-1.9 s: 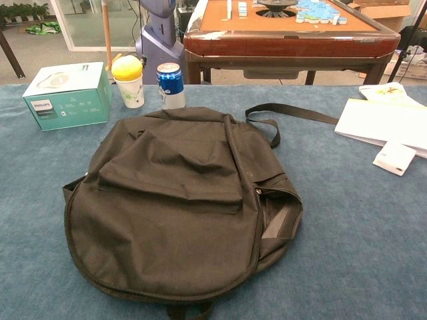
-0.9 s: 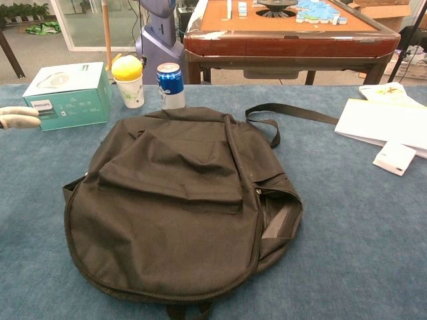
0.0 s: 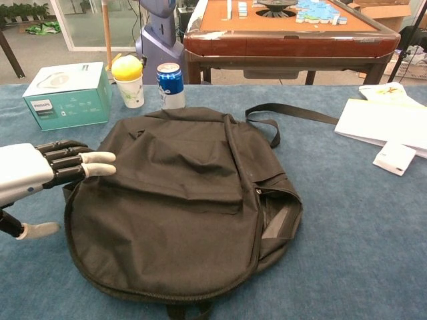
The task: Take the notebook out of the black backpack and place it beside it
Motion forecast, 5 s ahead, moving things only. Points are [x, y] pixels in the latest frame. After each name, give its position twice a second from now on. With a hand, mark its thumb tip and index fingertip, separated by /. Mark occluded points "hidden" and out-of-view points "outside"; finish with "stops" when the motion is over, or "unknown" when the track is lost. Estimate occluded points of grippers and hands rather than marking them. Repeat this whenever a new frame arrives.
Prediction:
black backpack: [181, 204] [182, 203] [184, 199] [185, 200] [185, 202] [191, 187] [194, 173] [194, 168] [192, 166] stops
left robot hand: [59, 227]/[116, 170] [72, 229]/[128, 171] [97, 226]/[150, 169] [113, 201]/[140, 182] [128, 152]/[151, 140] [149, 98]/[162, 90] [154, 72]/[162, 67] [148, 67]/[157, 62] [141, 67]/[152, 61] [138, 67]/[149, 61] [136, 68]/[147, 62]
right robot hand: outside outside outside outside outside outside [426, 265]/[327, 159] [349, 264]/[258, 179] [285, 256]/[212, 189] [256, 253]/[194, 194] [240, 254]/[185, 199]

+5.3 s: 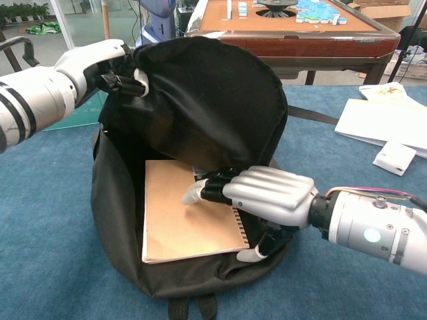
black backpack: [190, 167] [189, 168] [187, 168] [187, 162] [186, 161] [187, 162] [191, 164] [194, 171] [192, 183] [187, 194] [184, 201]
tan spiral notebook: [191, 210] [189, 209] [181, 196] [179, 185] [181, 182] [197, 175] [285, 149] [407, 124] [426, 130] hidden [400, 154]
left robot hand: [136, 69]/[147, 64] [135, 72]/[145, 67] [135, 73]/[146, 68] [130, 69]/[141, 64] [129, 70]/[139, 65] [130, 72]/[140, 67] [134, 73]/[144, 68] [147, 84]/[154, 68] [146, 97]/[150, 58] [103, 91]/[110, 45] [67, 89]/[75, 39]
right robot hand: [237, 257]/[182, 201] [230, 255]/[176, 201] [213, 232]/[175, 204] [206, 203]/[185, 196] [205, 187]/[188, 188] [220, 159]/[201, 168] [305, 82]/[281, 90] [410, 0]/[384, 0] outside outside outside

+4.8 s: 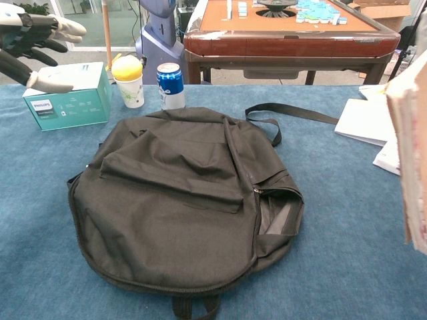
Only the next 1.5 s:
tan spiral notebook: [426, 150] [360, 160] [315, 179] [315, 179]
left robot hand: [73, 88]/[82, 40] [58, 90]/[65, 37] [27, 83]/[29, 29] outside
right robot hand: outside [358, 77]/[332, 92] [354, 81]/[332, 24] outside

